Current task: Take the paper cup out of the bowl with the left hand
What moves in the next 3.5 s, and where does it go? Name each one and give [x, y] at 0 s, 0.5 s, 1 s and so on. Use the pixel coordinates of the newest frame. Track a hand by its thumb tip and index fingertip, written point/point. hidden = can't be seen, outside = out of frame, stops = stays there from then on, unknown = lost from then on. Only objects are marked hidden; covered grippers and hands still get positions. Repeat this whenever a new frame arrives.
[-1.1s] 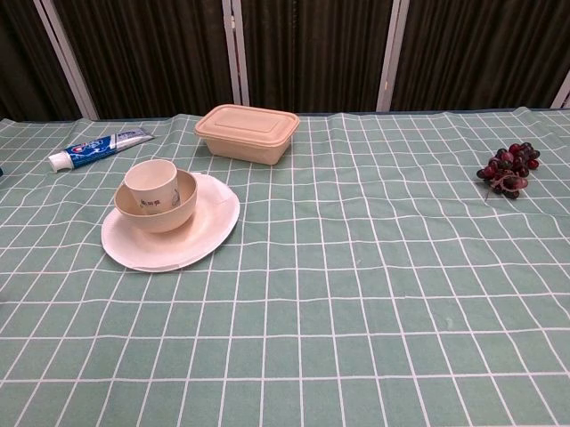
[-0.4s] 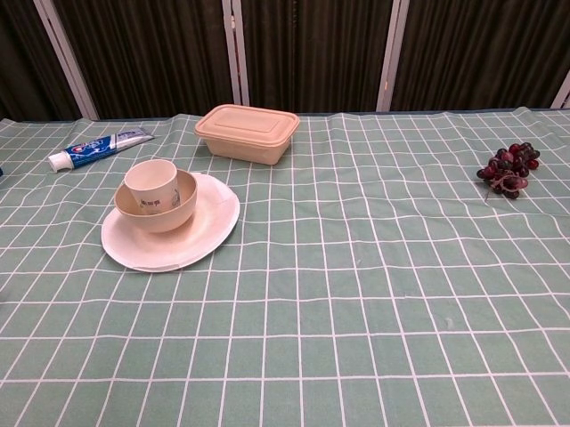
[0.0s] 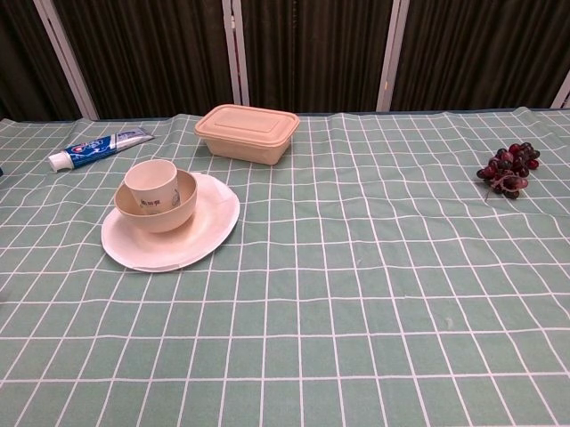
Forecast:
white printed paper cup: [154, 190] [154, 190] [154, 190] [155, 190] [147, 174] [121, 223] [144, 282] [144, 288]
left robot hand: outside [82, 187]/[89, 156] [122, 200]/[126, 179] [134, 196]/[136, 185] [123, 181]/[126, 173] [86, 229]/[91, 223] [107, 289]/[124, 269] [98, 302]/[166, 208]

